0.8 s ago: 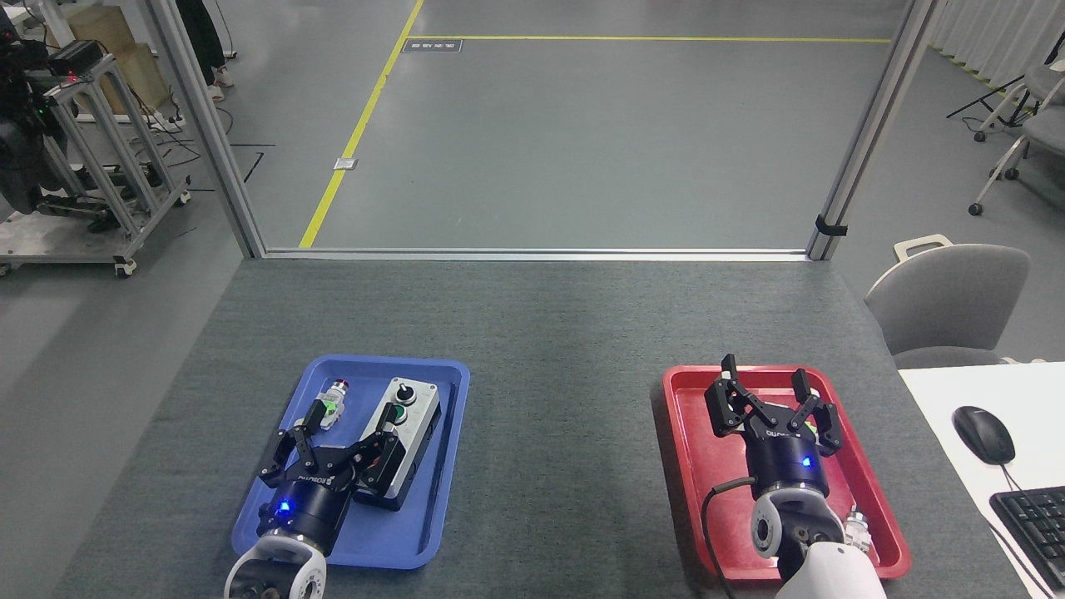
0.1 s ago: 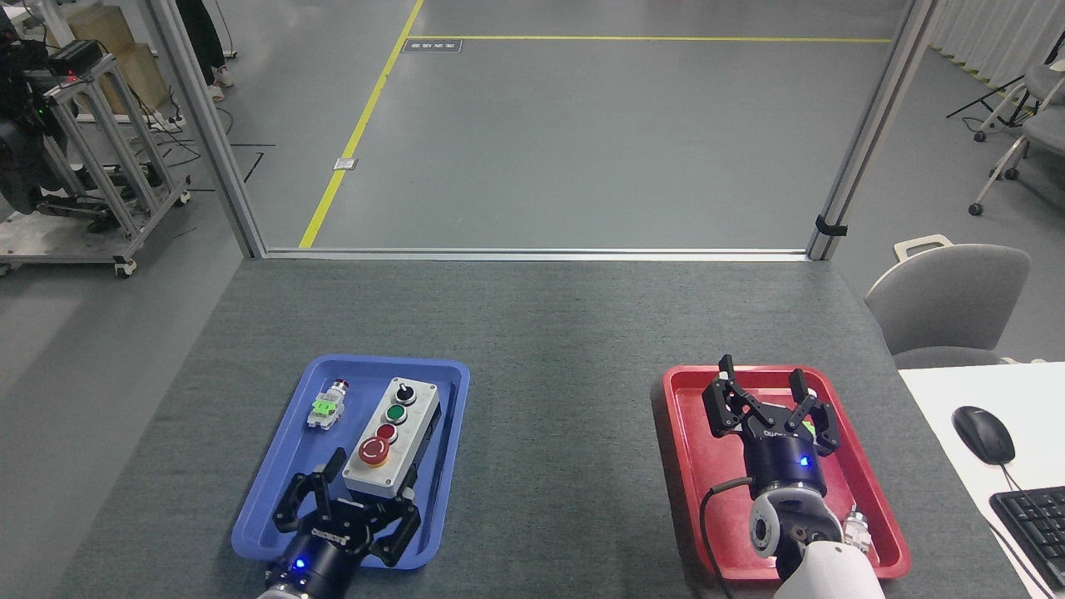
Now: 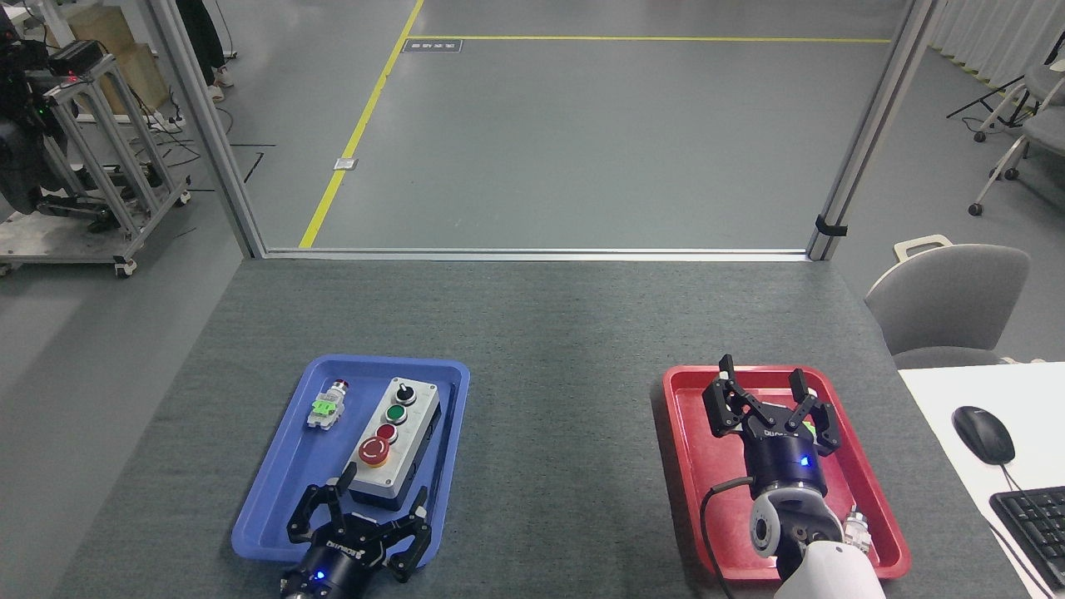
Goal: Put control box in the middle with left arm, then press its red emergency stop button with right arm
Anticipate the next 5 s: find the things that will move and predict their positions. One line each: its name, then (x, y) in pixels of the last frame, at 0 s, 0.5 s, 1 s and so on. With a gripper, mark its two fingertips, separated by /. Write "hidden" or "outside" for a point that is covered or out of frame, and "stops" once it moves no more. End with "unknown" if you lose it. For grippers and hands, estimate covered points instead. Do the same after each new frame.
grey control box with buttons: (394, 443) (394, 443) (394, 443) (391, 441) (389, 436) (396, 417) (504, 418) (570, 439) (583, 458) stops
robot's left gripper: (355, 462)/(419, 482) (359, 462)/(421, 482) (343, 447)/(405, 464) (343, 455)/(403, 469) (355, 440)/(401, 451) (386, 425)/(386, 425) (474, 398)/(474, 398) (575, 464)/(575, 464) (544, 446)/(600, 476) (405, 451)/(465, 482) (304, 388)/(368, 396)
robot's right gripper: (791, 368)/(726, 356) (794, 367)/(729, 356) (795, 366)/(730, 354) (796, 365)/(731, 353) (797, 363)/(732, 351) (796, 361)/(731, 350) (797, 361)/(731, 350) (800, 361)/(734, 348) (817, 364)/(751, 348) (715, 326)/(715, 326) (566, 416)/(566, 416)

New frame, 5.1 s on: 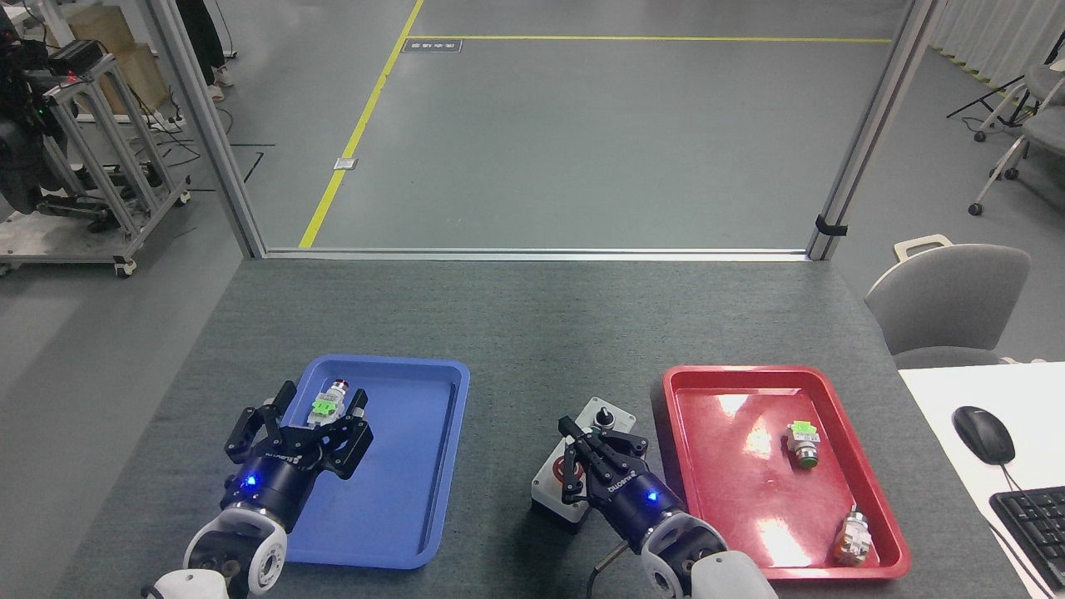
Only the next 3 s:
robot's left gripper: (293, 384)/(358, 390) (287, 380)/(352, 385) (287, 381)/(352, 387) (317, 440)/(380, 441) stops
robot's right gripper: (560, 421)/(560, 421) (548, 449)/(548, 449) (614, 368)/(556, 391) (777, 345)/(712, 332) (772, 361)/(707, 350) stops

